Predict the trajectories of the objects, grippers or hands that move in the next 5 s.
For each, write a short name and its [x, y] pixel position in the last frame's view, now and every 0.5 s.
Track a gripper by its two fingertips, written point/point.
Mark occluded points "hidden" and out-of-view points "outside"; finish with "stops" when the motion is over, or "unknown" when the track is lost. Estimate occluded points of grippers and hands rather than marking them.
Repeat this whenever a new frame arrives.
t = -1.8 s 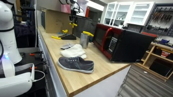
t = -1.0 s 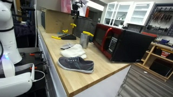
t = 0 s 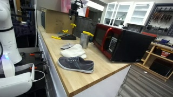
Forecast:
gripper: [75, 20]/[71, 20] [76, 21]/[71, 20] [77, 22]/[73, 22] [79, 25]/[75, 25] [82, 26]/[77, 26] [81, 26]/[77, 26] [83, 25]/[78, 25] [82, 25]/[76, 24] [82, 24]/[76, 24] [82, 25]/[74, 26] [81, 27]/[74, 27]

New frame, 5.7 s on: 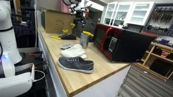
yellow T-handle hex key: [87, 36] [87, 36] [87, 36] [87, 36] [87, 36] [87, 36] [87, 36] [87, 36] [87, 35] [87, 34] [87, 32]
gripper: [83, 28]/[76, 28] [84, 30]/[78, 29] [84, 30]/[79, 29] [86, 31]/[81, 32] [88, 34]/[84, 34] [89, 33]/[86, 32] [88, 35]/[86, 33] [89, 36]/[87, 34] [89, 35]/[88, 34] [89, 35]/[88, 34] [89, 30]/[88, 30]

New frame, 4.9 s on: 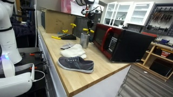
yellow T-handle hex key: [88, 33] [86, 27] [86, 30] [86, 34] [86, 35] stops
gripper: [89, 31]/[88, 31] [88, 24]/[87, 25] [88, 27]/[86, 28] [88, 32]/[87, 32] [87, 33]/[86, 33] [89, 30]/[85, 31] [90, 29]/[85, 29] [88, 33]/[83, 31] [86, 31]/[82, 30] [86, 30]/[83, 30] [87, 30]/[85, 30]

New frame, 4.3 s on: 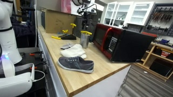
gripper: [86, 30]/[83, 29] [86, 31]/[84, 31] [89, 28]/[87, 28] [85, 28]/[85, 29] [84, 29]/[86, 30] [84, 30]/[86, 32] [85, 32]/[86, 33] [85, 33]/[85, 33] [84, 31]/[85, 33] stops

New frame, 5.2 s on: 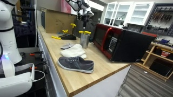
gripper: [84, 32]/[84, 32] [84, 32]/[84, 33] [86, 34]/[84, 35] [85, 35]/[85, 35] [86, 34]/[85, 35] [86, 32]/[84, 34] [85, 33]/[84, 33] [83, 32]/[83, 33] [81, 31]/[79, 32] [80, 30]/[79, 31] [81, 31]/[81, 31]

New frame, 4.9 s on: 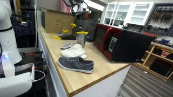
yellow T-handle hex key: [82, 36] [82, 36] [82, 36] [82, 36] [82, 36] [82, 36] [82, 36] [82, 36] [82, 36] [83, 35] [83, 29]
gripper: [80, 31]/[80, 32] [84, 30]/[83, 29] [84, 32]/[82, 29] [85, 29]/[83, 27] [83, 31]/[81, 28] [83, 33]/[80, 30] [83, 33]/[80, 31] [83, 34]/[81, 33] [83, 34]/[82, 33] [83, 33]/[82, 33] [84, 27]/[83, 27]

